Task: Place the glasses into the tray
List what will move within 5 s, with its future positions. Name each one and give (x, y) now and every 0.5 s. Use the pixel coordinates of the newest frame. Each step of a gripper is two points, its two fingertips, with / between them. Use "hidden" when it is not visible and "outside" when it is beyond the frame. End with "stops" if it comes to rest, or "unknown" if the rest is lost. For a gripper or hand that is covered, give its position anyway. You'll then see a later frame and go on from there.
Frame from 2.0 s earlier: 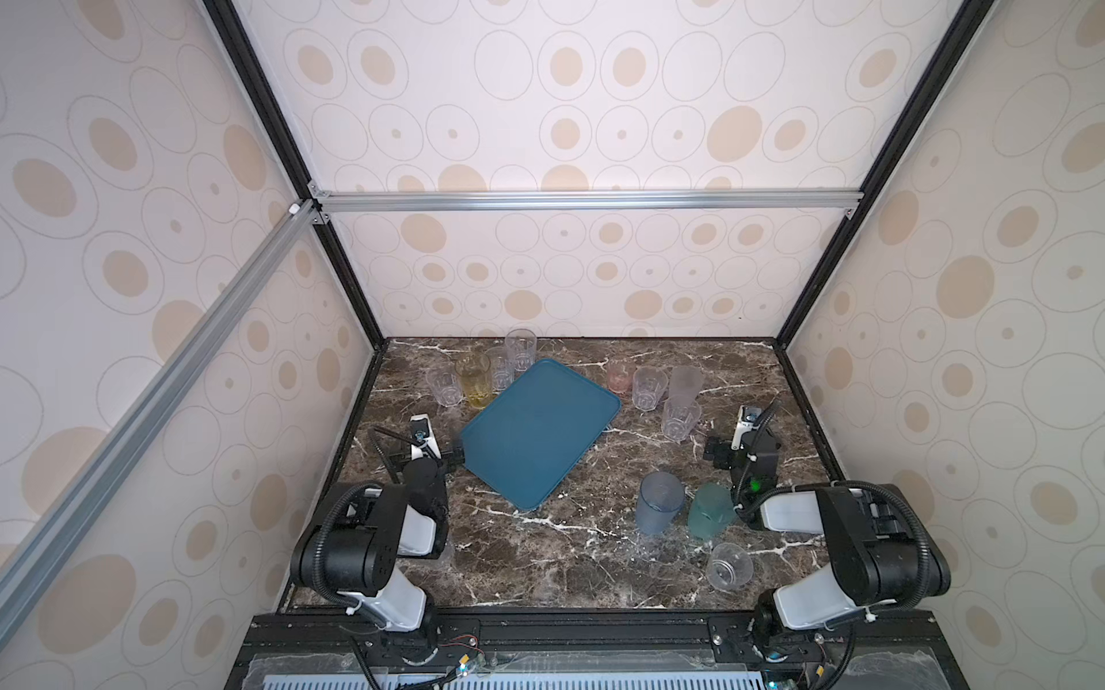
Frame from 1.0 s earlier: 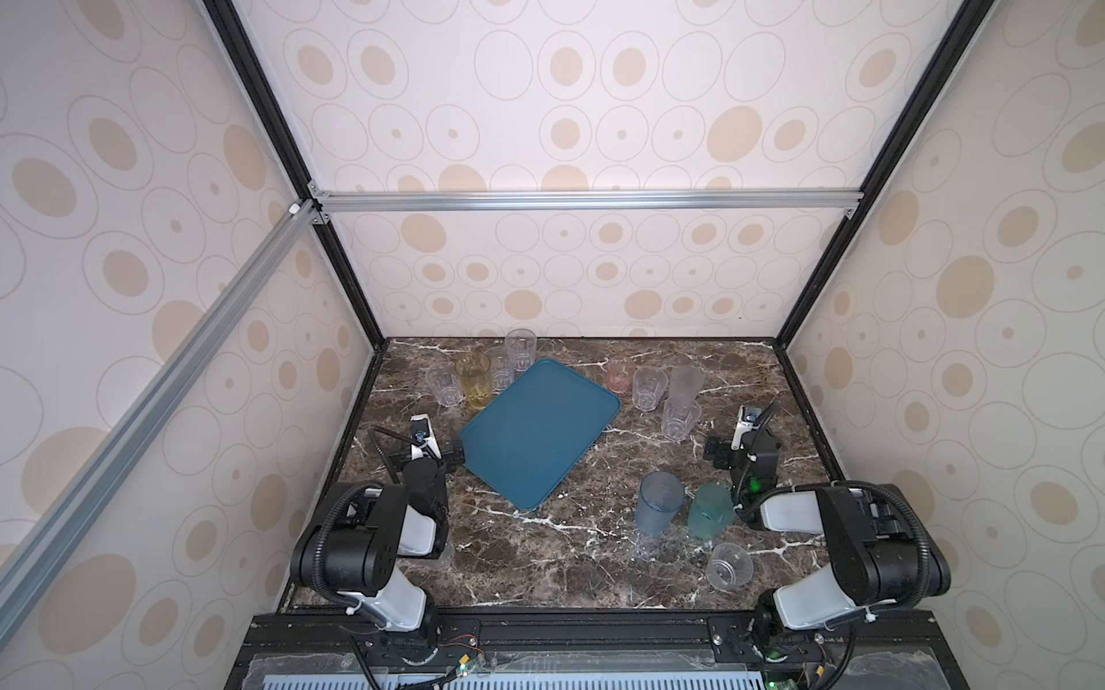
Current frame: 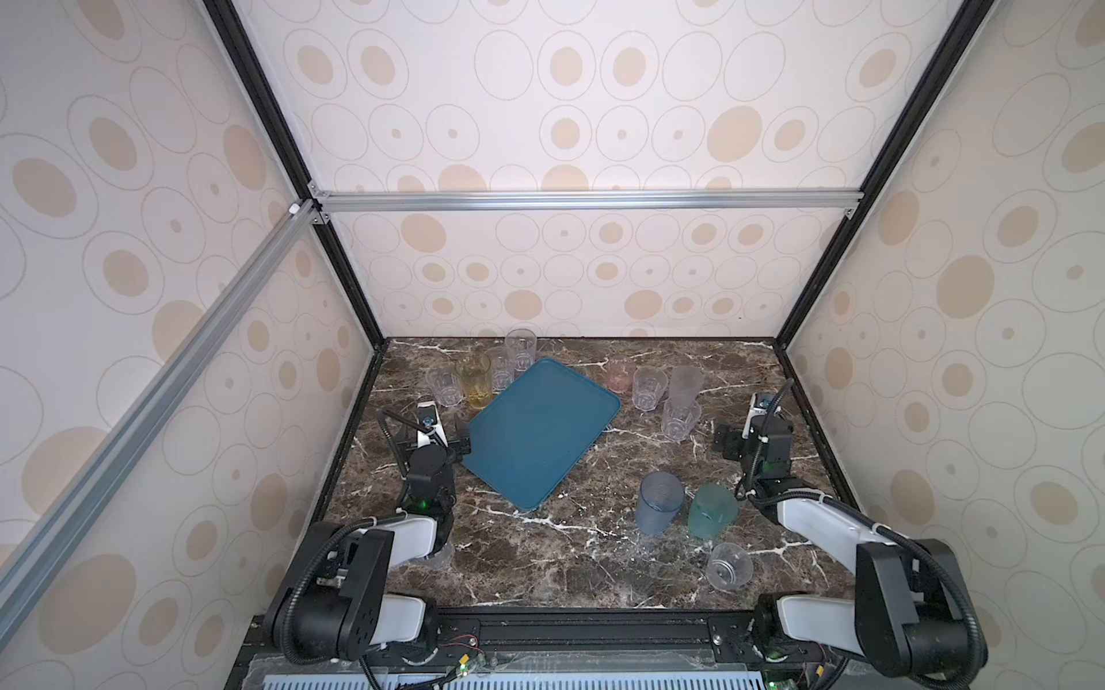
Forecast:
teal tray: (537, 433) (537, 433) (537, 433) (537, 433) (537, 433) (537, 433) (537, 433) (537, 433) (537, 434) (540, 457) (548, 468)
left gripper: (425, 436)/(445, 433) (408, 407)/(430, 402) (444, 395)/(468, 395) (473, 423)/(497, 424) (478, 426)/(501, 428) (480, 426)/(502, 428) (479, 426)/(501, 428) (478, 426)/(501, 428) (478, 422)/(501, 424) stops
right gripper: (741, 433)/(761, 438) (751, 407)/(773, 414) (628, 412)/(649, 405) (582, 447)/(597, 436) (573, 447)/(589, 436) (568, 445)/(584, 435) (578, 444)/(592, 438) (580, 441)/(588, 437) (577, 440)/(584, 436) (589, 447)/(596, 443) (593, 442)/(604, 437)

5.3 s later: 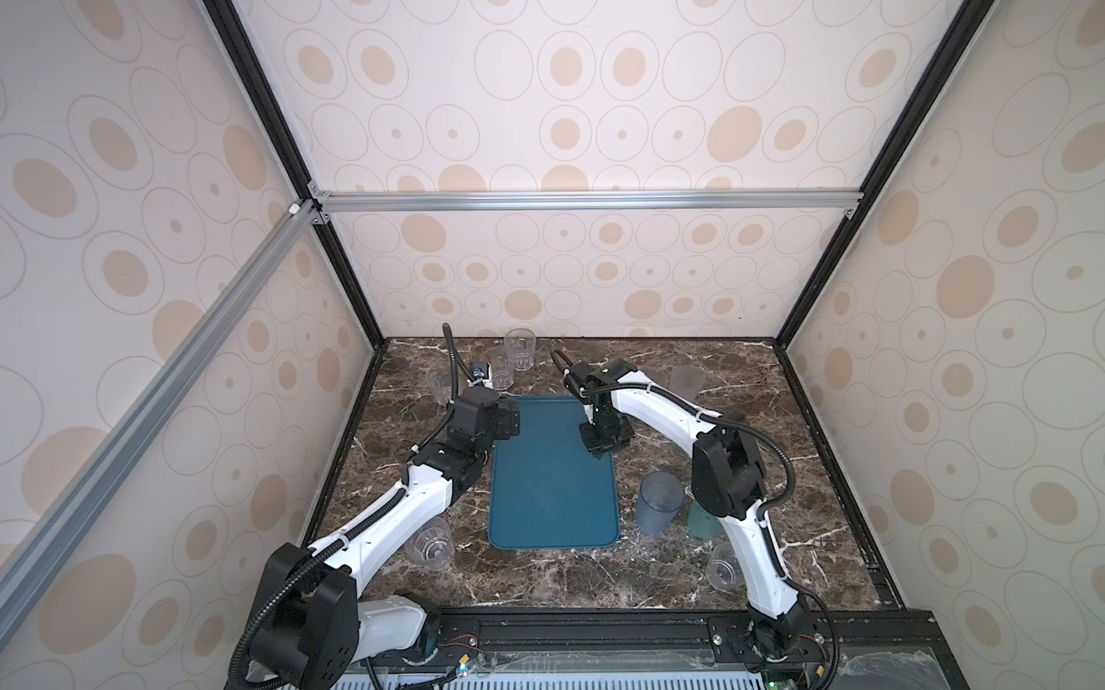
frosted blue tumbler: (658, 504) (658, 504) (658, 504) (657, 502) (634, 475) (584, 446) (555, 438) (555, 439) (555, 440) (547, 430) (535, 413)
left gripper: (475, 414)/(499, 416) (477, 398)/(501, 402) (544, 414)/(565, 424) (549, 421)/(570, 432) (540, 413)/(562, 421) (500, 399)/(524, 406) (488, 403)/(511, 409) (509, 417)/(531, 422) (529, 425)/(543, 428) (529, 416)/(537, 418) (519, 399)/(526, 401)
right gripper: (594, 436)/(608, 431) (649, 397)/(672, 393) (682, 448)/(703, 443) (673, 468)/(685, 463) (648, 450)/(656, 445) (593, 425)/(600, 420) (563, 421)/(571, 416) (587, 405)/(602, 401) (608, 404)/(627, 400) (612, 411)/(631, 407) (614, 411)/(633, 408)

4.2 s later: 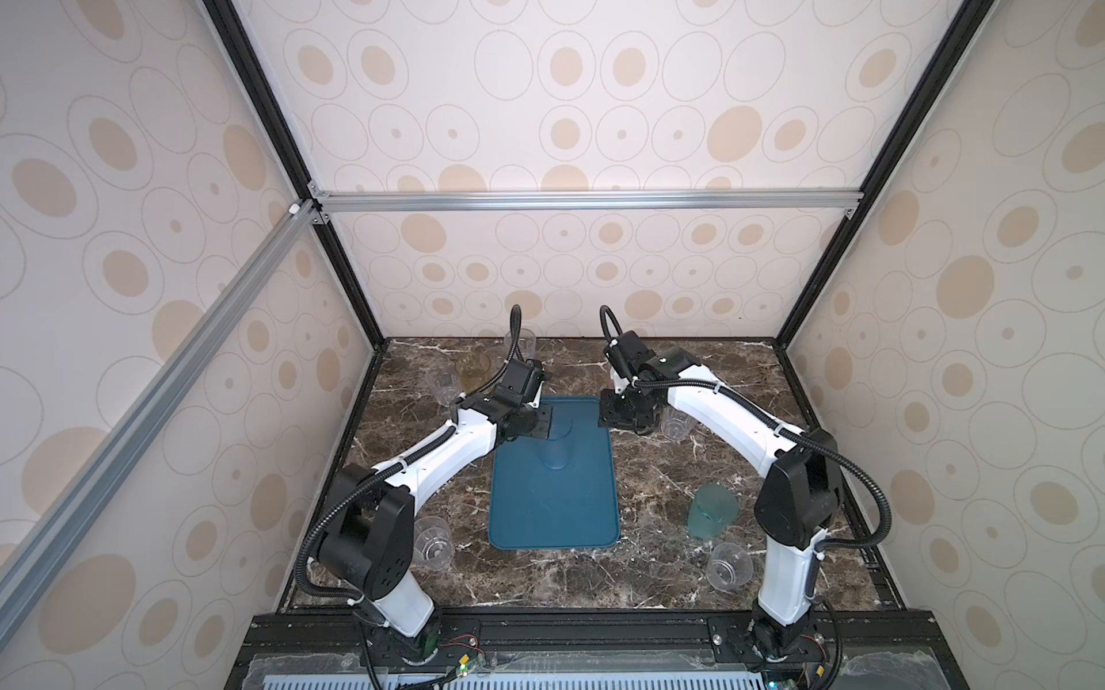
frosted blue tumbler: (554, 440) (542, 423) (530, 407) (518, 390) stops
left gripper: (535, 426)/(544, 428) (525, 409)/(533, 411) (514, 393)/(522, 394) (504, 376)/(511, 378) stops

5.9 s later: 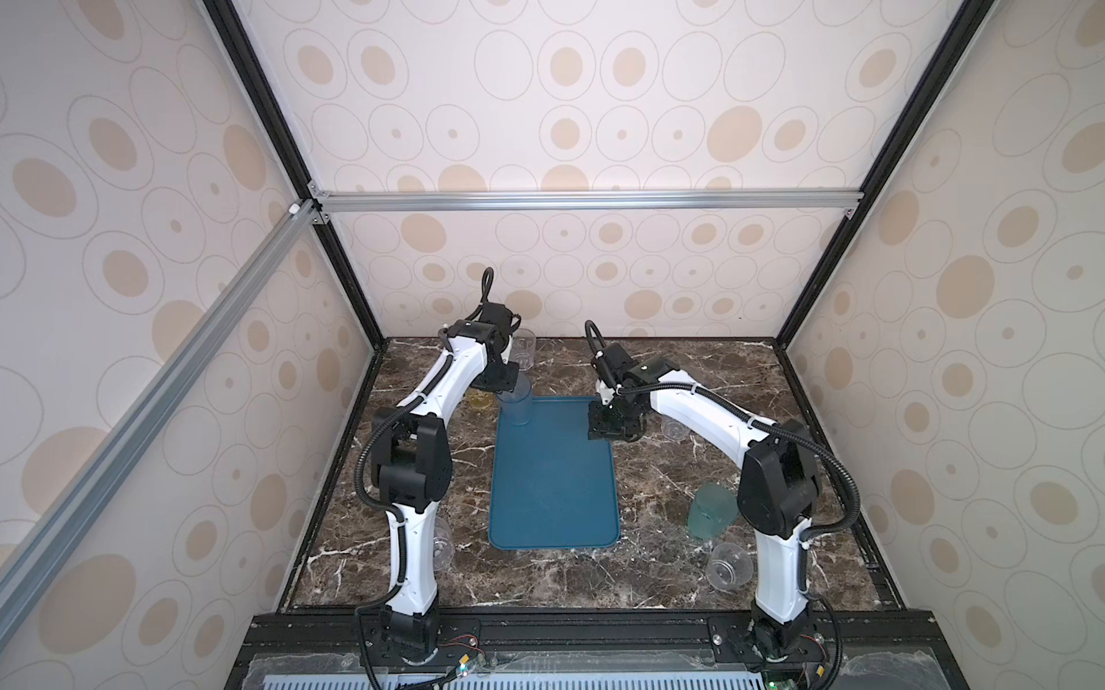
yellow glass: (475, 381) (475, 381) (475, 381) (475, 381) (476, 382) (477, 381) (478, 351) (538, 344) (577, 357) (576, 364) (573, 374)
left gripper: (501, 379)/(508, 381) (497, 374)/(513, 378) (483, 357)/(502, 361) (456, 363)/(475, 363) (451, 370)/(466, 368) (457, 371)/(467, 370) (459, 341)/(466, 341) (521, 335)/(528, 337) (564, 348)/(571, 352) (562, 356)/(570, 359) (542, 358)/(558, 363)
right gripper: (601, 421)/(620, 417) (601, 421)/(620, 417) (599, 421)/(618, 417) (598, 423)/(617, 420) (597, 424)/(616, 421) (597, 424)/(616, 421) (594, 412)/(613, 407) (608, 380)/(628, 376) (604, 368)/(622, 362) (587, 368)/(601, 362) (583, 368)/(592, 365)

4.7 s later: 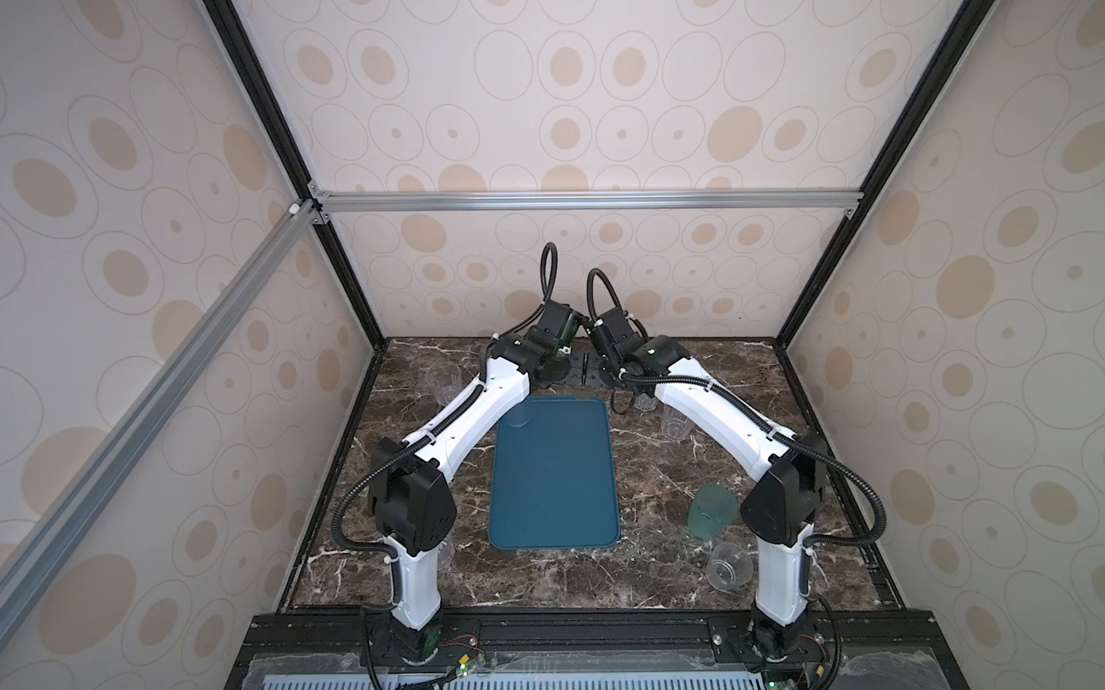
yellow glass: (575, 367) (571, 378) (559, 398) (554, 405) (549, 400) (545, 394) stops
left gripper: (561, 359)/(570, 362) (530, 357)/(551, 364) (464, 359)/(487, 362) (452, 363)/(476, 365) (453, 364)/(478, 366) (455, 365)/(479, 367) (456, 366)/(480, 367) (456, 366)/(480, 367) (457, 368)/(481, 369) (478, 368)/(500, 371) (535, 366)/(556, 373)
right gripper: (582, 367)/(594, 362) (584, 369)/(590, 367) (569, 384)/(576, 382) (562, 390)/(569, 388) (558, 385)/(565, 383) (554, 380)/(561, 378) (552, 377)/(559, 375) (551, 376)/(558, 374) (550, 373)/(562, 371) (561, 364)/(580, 361) (601, 370)/(620, 367)

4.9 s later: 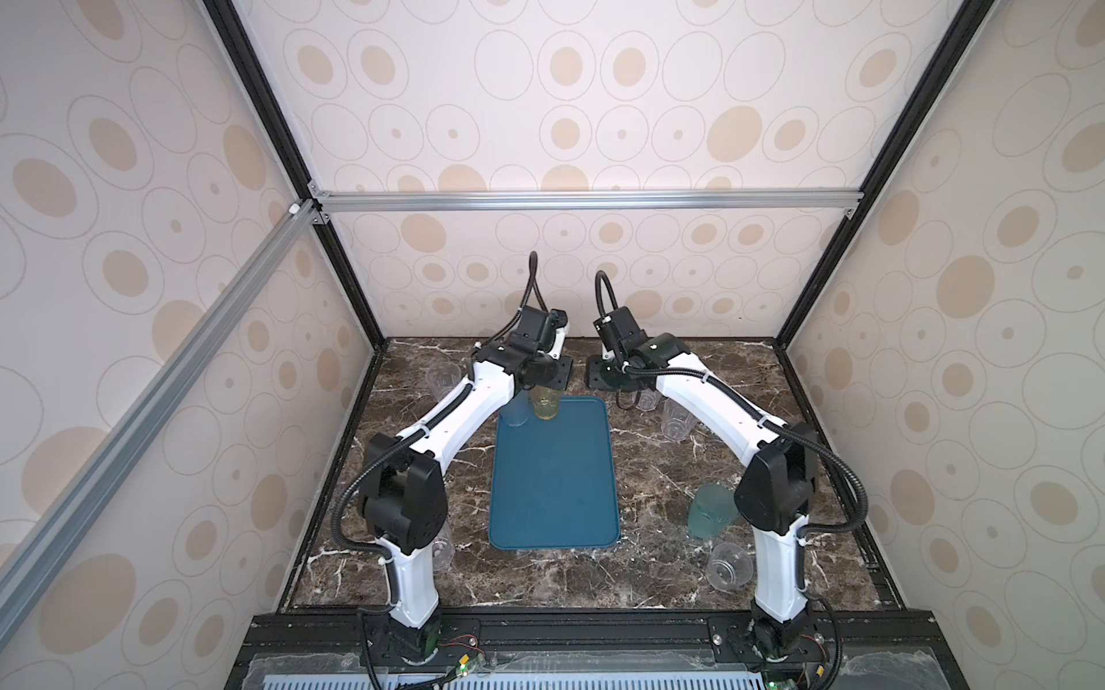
frosted green tumbler: (711, 512) (711, 512) (711, 512) (711, 512) (711, 512) (711, 507) (637, 444) (597, 411) stops
left gripper: (537, 366)/(558, 373) (528, 369)/(549, 376) (523, 395)/(546, 402) (521, 402)/(544, 409) (521, 405)/(544, 412) (521, 405)/(544, 412) (498, 407)/(521, 412) (487, 410)/(509, 414) (488, 412)/(511, 416) (495, 411)/(517, 417) (517, 391)/(538, 397)
right gripper: (594, 373)/(613, 369) (631, 366)/(651, 362) (687, 419)/(708, 416) (697, 478)/(718, 473) (689, 490)/(708, 485) (689, 493)/(696, 490) (618, 433)/(625, 430) (581, 404)/(588, 401) (570, 399)/(581, 395) (568, 396)/(584, 391) (595, 379)/(615, 374)

